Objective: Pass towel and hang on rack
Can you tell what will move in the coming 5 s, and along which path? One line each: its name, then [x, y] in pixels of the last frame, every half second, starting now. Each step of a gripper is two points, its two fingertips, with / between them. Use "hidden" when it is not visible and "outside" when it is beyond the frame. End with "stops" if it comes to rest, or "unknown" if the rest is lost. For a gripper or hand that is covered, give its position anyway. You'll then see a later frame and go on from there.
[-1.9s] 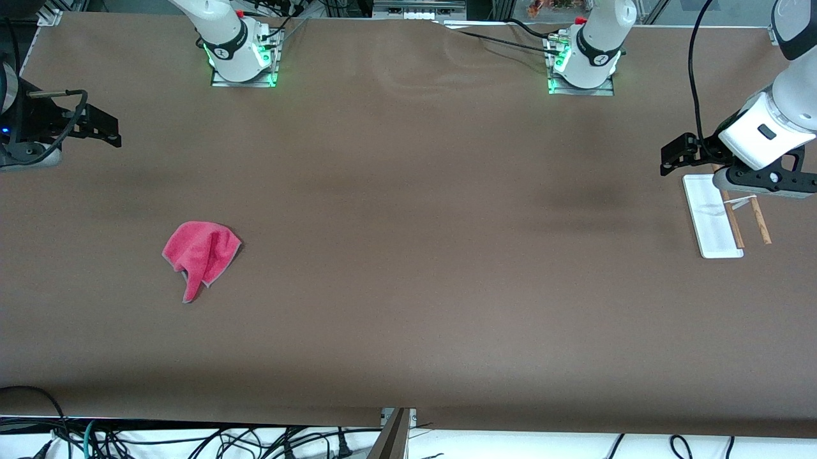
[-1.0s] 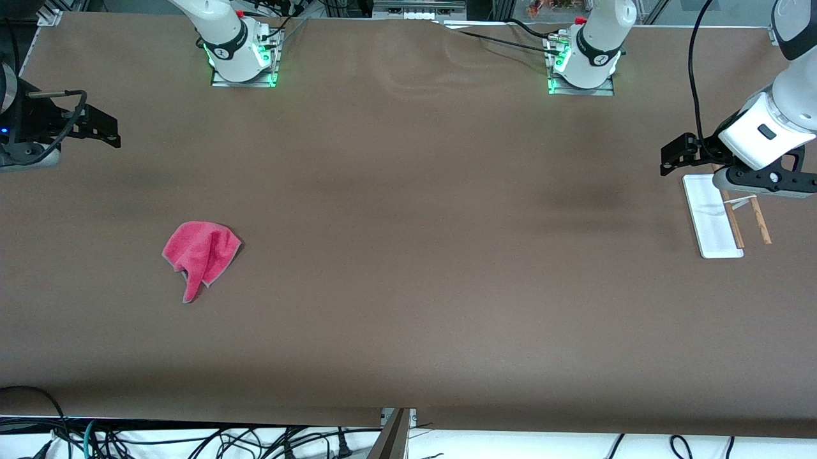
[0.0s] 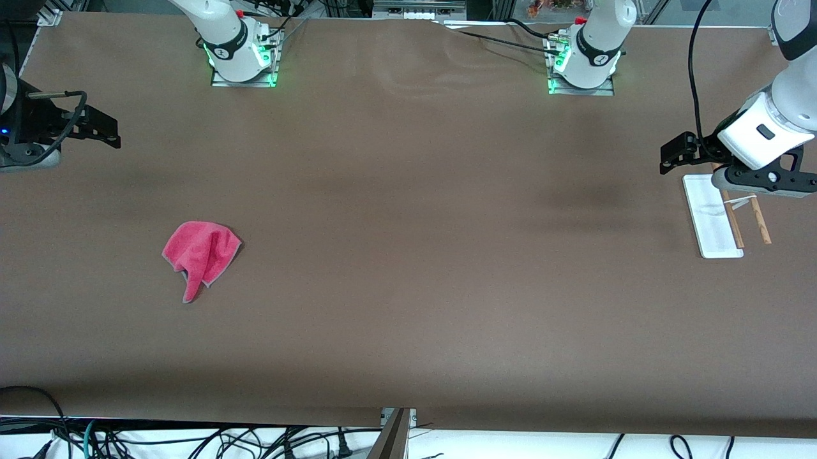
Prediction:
robot's right gripper: [61, 149]/[116, 143] [61, 149]/[115, 143] [62, 155]/[116, 150] [85, 193]/[135, 188] [124, 241]/[168, 236] [152, 272]/[190, 270] [157, 283]/[193, 281] [166, 291]/[200, 290] [170, 294]/[203, 294] [181, 295]/[201, 295] [186, 295]/[198, 295]

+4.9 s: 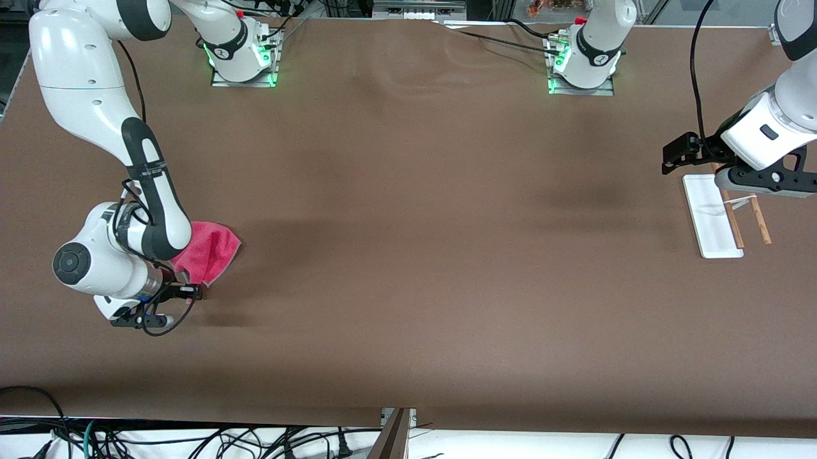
pink towel: [202, 254] [203, 260] [205, 267] [203, 273] [185, 273] [227, 276] [291, 259] [355, 241] [413, 220] [428, 207] [441, 204]
robot's left gripper: [665, 169]/[714, 175] [665, 169]/[714, 175] [665, 169]/[714, 175] [665, 169]/[714, 175] [663, 170]/[712, 175] [616, 179]/[659, 188] [552, 190]/[587, 205] [518, 205]/[540, 233] [502, 200]/[515, 238] [486, 198]/[495, 237] [465, 192]/[471, 228]
robot's right gripper: [185, 295]/[198, 295] [191, 295]/[192, 295] [189, 293]/[190, 292] [164, 282]/[165, 282] [147, 270]/[148, 270] [196, 266]/[197, 266] [265, 255]/[267, 255] [344, 228]/[345, 228] [414, 195]/[415, 194] [441, 180]/[442, 179] [446, 179]/[447, 179]

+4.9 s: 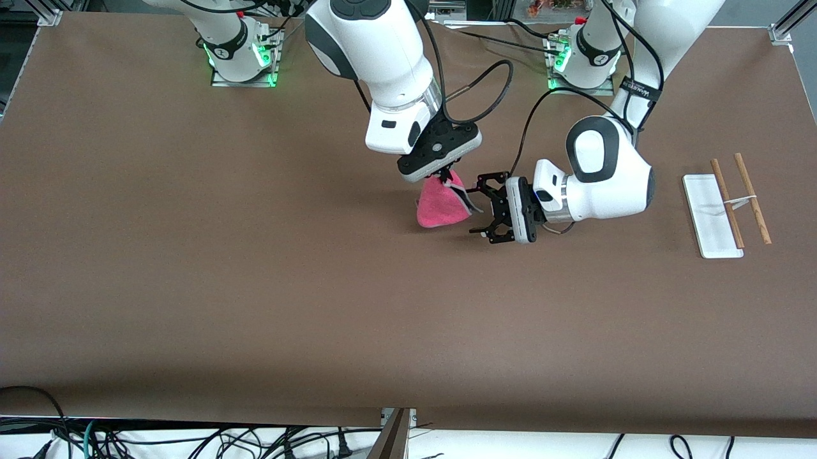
pink towel: [442, 204] [438, 205] [435, 205] [435, 205] [437, 216] [466, 234] [523, 241] [610, 227] [694, 212] [733, 197] [742, 195]
robot's left gripper: [464, 193]/[471, 229] [460, 186]/[465, 221] [457, 196]/[460, 215] [456, 203]/[456, 204] [459, 205]/[459, 206] [473, 215]/[473, 215] [544, 217]/[544, 218] [645, 201]/[645, 202] [732, 184]/[733, 184] [802, 156]/[802, 156] outside
robot's right gripper: [446, 179]/[447, 179] [446, 180]/[447, 179] [446, 180]/[447, 179] [446, 180]/[447, 179] [441, 184]/[446, 181] [402, 202]/[440, 185] [307, 231]/[352, 214] [212, 234]/[263, 225] [150, 231]/[202, 226] [89, 191]/[143, 190] [59, 152]/[114, 152]

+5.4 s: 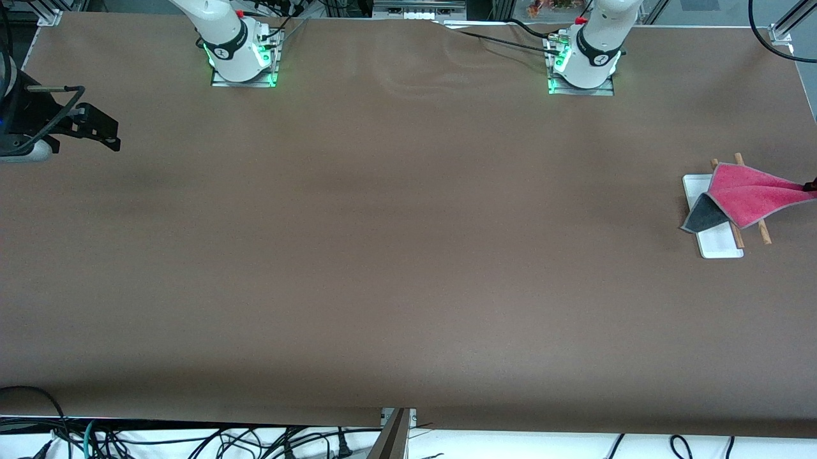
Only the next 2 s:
robot's left gripper: [806, 188]/[806, 188] [791, 191]/[799, 196] [803, 188]/outside [786, 182]/outside [691, 194]/[738, 200]

